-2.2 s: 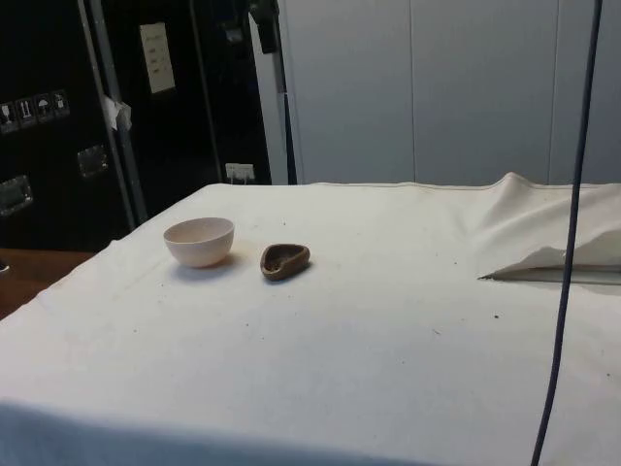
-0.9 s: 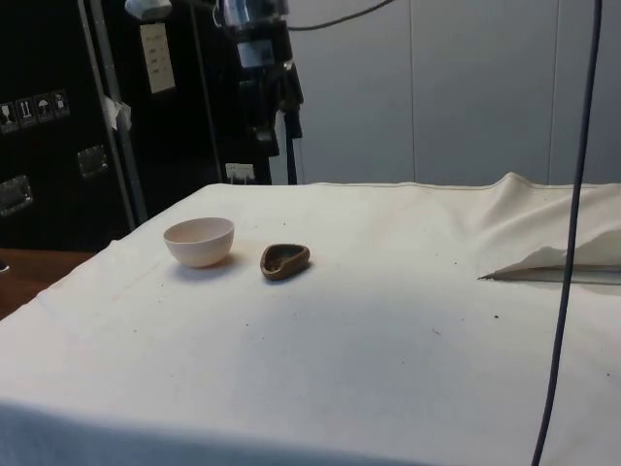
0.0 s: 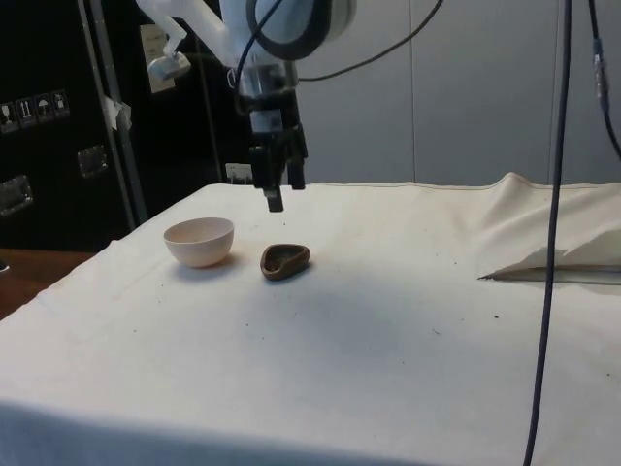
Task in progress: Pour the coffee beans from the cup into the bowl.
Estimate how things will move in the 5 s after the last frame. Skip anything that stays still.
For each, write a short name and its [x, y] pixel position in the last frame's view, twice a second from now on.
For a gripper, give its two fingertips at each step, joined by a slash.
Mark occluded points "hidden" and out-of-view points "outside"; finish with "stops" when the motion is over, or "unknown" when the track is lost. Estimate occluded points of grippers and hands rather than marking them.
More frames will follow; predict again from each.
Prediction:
small brown cup: [284, 261] [284, 261] [284, 261] [284, 261] [284, 261] [284, 261] [283, 257] [279, 248] [276, 238] [265, 226] [242, 210]
coffee beans: [279, 264] [279, 264] [279, 264] [279, 264] [279, 264] [279, 264] [278, 260] [273, 250] [269, 241] [257, 229] [234, 212]
black robot gripper: [277, 211]/[299, 188] [282, 228]/[303, 205] [287, 240]/[306, 216] [286, 246]/[305, 220] [284, 251]/[303, 226] [284, 256]/[303, 234] [284, 252]/[299, 236] [282, 242]/[293, 230] [280, 231]/[286, 224] [270, 219]/[274, 214] [248, 203]/[252, 198]

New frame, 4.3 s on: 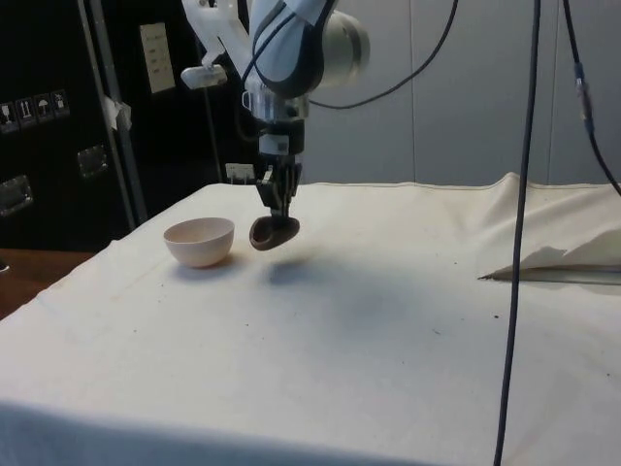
small brown cup: [274, 232] [251, 216] [229, 201] [214, 189] [210, 184] [207, 180] [204, 179] [201, 178] [198, 175] [196, 172] [194, 168]
coffee beans: [266, 235] [243, 219] [220, 203] [205, 192] [202, 188] [199, 184] [198, 184] [197, 183] [194, 181] [192, 178] [191, 176]
black robot gripper: [278, 225]/[282, 220] [256, 209]/[261, 205] [234, 193]/[239, 189] [219, 182]/[224, 178] [215, 178]/[220, 174] [211, 174]/[216, 170] [207, 173]/[214, 169] [204, 171]/[211, 167] [200, 169]/[207, 165] [196, 166]/[202, 162] [192, 162]/[199, 158]

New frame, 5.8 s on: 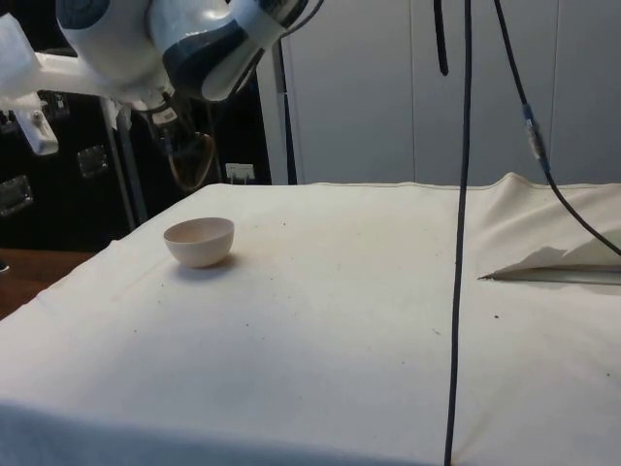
small brown cup: [192, 161] [191, 153] [188, 145] [185, 140] [185, 138] [184, 138] [187, 142] [191, 142] [204, 144] [217, 152] [228, 164]
coffee beans: [190, 171] [189, 163] [187, 156] [185, 160] [191, 201] [197, 240] hidden hidden hidden hidden hidden
black robot gripper: [189, 155]/[197, 150] [187, 148]/[195, 143] [185, 141]/[192, 136] [181, 136]/[189, 131] [180, 135]/[187, 130] [180, 135]/[186, 130] [181, 139]/[188, 134] [185, 139]/[192, 134] [198, 141]/[205, 136] [212, 149]/[218, 144] [223, 159]/[229, 154]

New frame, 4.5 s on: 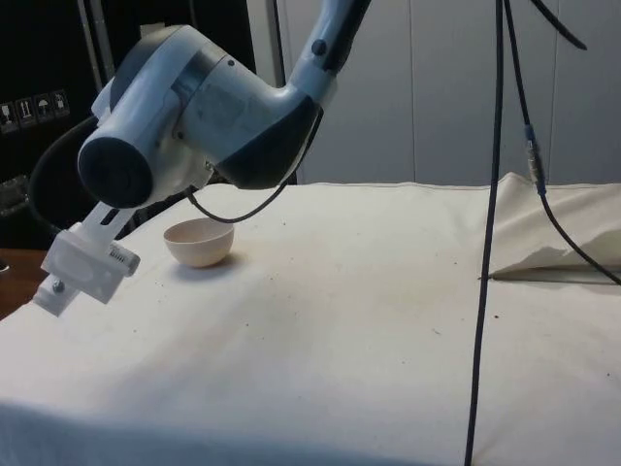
small brown cup: [217, 152] [228, 164] [238, 177] [246, 188] [254, 197] [261, 205] [267, 211] [271, 214] [276, 217] [286, 220] [293, 223]
black robot gripper: [212, 149]/[218, 144] [223, 159]/[229, 154] [232, 172]/[239, 167] [240, 183]/[247, 178] [248, 191]/[254, 187] [255, 200]/[262, 195] [261, 205]/[268, 200] [266, 207]/[273, 202] [273, 209]/[280, 204] [283, 212]/[290, 207] [292, 214]/[299, 210]

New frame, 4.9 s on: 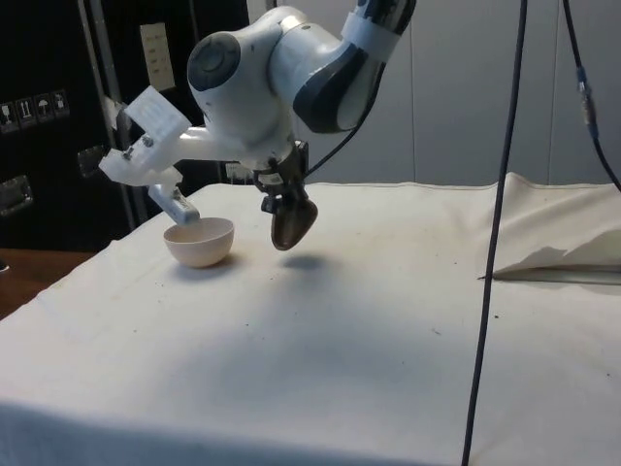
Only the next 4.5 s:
small brown cup: [293, 223] [295, 223] [297, 222] [299, 222] [302, 225] [304, 228] [311, 233] [317, 238] stops
black robot gripper: [291, 215]/[298, 210] [295, 213]/[301, 209] [299, 212]/[305, 208] [302, 213]/[308, 209] [307, 215]/[312, 211] [311, 218]/[316, 214] [318, 223]/[324, 219] [321, 225]/[330, 219] [307, 214]/[332, 196] [299, 208]/[334, 183]

